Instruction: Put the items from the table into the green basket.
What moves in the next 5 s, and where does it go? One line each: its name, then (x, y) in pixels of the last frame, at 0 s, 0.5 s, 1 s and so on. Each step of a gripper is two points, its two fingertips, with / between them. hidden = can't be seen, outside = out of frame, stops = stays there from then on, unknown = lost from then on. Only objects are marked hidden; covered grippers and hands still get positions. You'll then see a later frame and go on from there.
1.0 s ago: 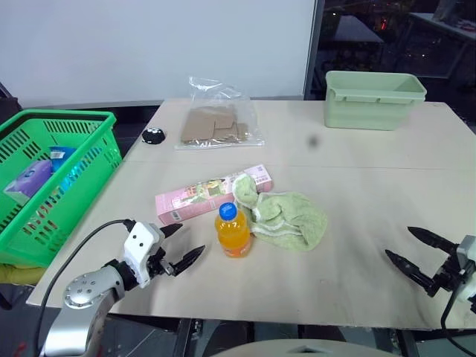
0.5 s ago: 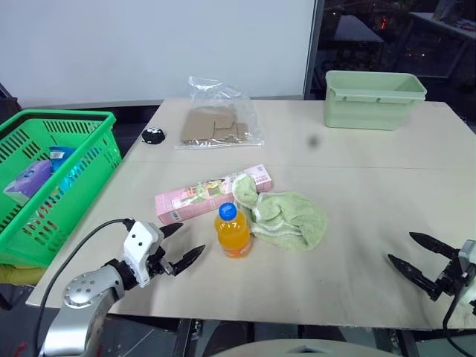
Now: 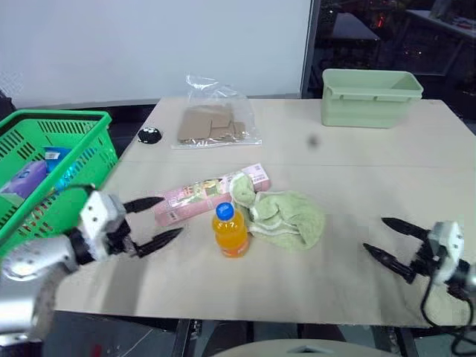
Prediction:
light green towel: (280, 215) (280, 215) (278, 213) (342, 190) (402, 208) (395, 208) (396, 208) (399, 210) (401, 211) (401, 211) (403, 215)
orange juice bottle with blue cap: (231, 231) (231, 233) (231, 233) (234, 231) (220, 234) (215, 235) (218, 233) (221, 232) (225, 232) (203, 178) (105, 117)
long pink box: (211, 195) (212, 193) (212, 193) (216, 193) (200, 198) (193, 199) (196, 198) (198, 197) (201, 195) stops
left gripper: (165, 199)/(184, 228) (121, 187)/(129, 231) (109, 174)/(121, 217) (172, 136)/(184, 183) (204, 128)/(211, 179) (214, 141)/(225, 182) (167, 205)/(171, 244) (193, 207)/(202, 242) (219, 209)/(232, 241) (203, 160)/(224, 182) (99, 93)/(119, 109)
right gripper: (381, 218)/(362, 243) (316, 205)/(303, 233) (312, 216)/(308, 222) (388, 172)/(382, 176) (455, 213)/(455, 217) (405, 173)/(387, 196) (377, 207)/(367, 238) (367, 202)/(362, 240) (357, 197)/(356, 242) (352, 177)/(351, 221) (339, 150)/(336, 188)

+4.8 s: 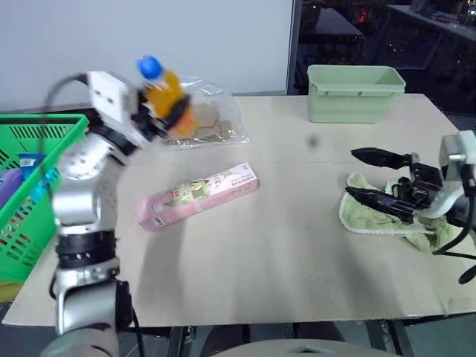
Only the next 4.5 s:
light green towel: (399, 210) (409, 222) (419, 231) (406, 220) (394, 208) (387, 205) (386, 204) (391, 206) (404, 217) (413, 224)
orange juice bottle with blue cap: (167, 98) (10, 145) (24, 174) (16, 212) (9, 249) (2, 255) (2, 256) hidden (40, 211) (45, 208)
long pink box: (199, 197) (212, 191) (226, 187) (210, 193) (194, 199) (186, 198) (186, 195) (105, 132) (20, 105) (0, 119)
left gripper: (164, 83)/(190, 97) (3, 108)/(13, 128) (28, 131)/(33, 151) (116, 143)/(123, 166) (204, 155)/(214, 181) (199, 164)/(209, 185) (195, 172)/(206, 187) (112, 118)/(123, 146) outside outside
right gripper: (350, 152)/(345, 188) (321, 148)/(321, 188) (312, 151)/(314, 192) (332, 162)/(328, 202) (351, 173)/(343, 211) (355, 177)/(344, 215) (356, 179)/(345, 215) (350, 153)/(343, 196) (333, 137)/(332, 183) (324, 137)/(326, 183)

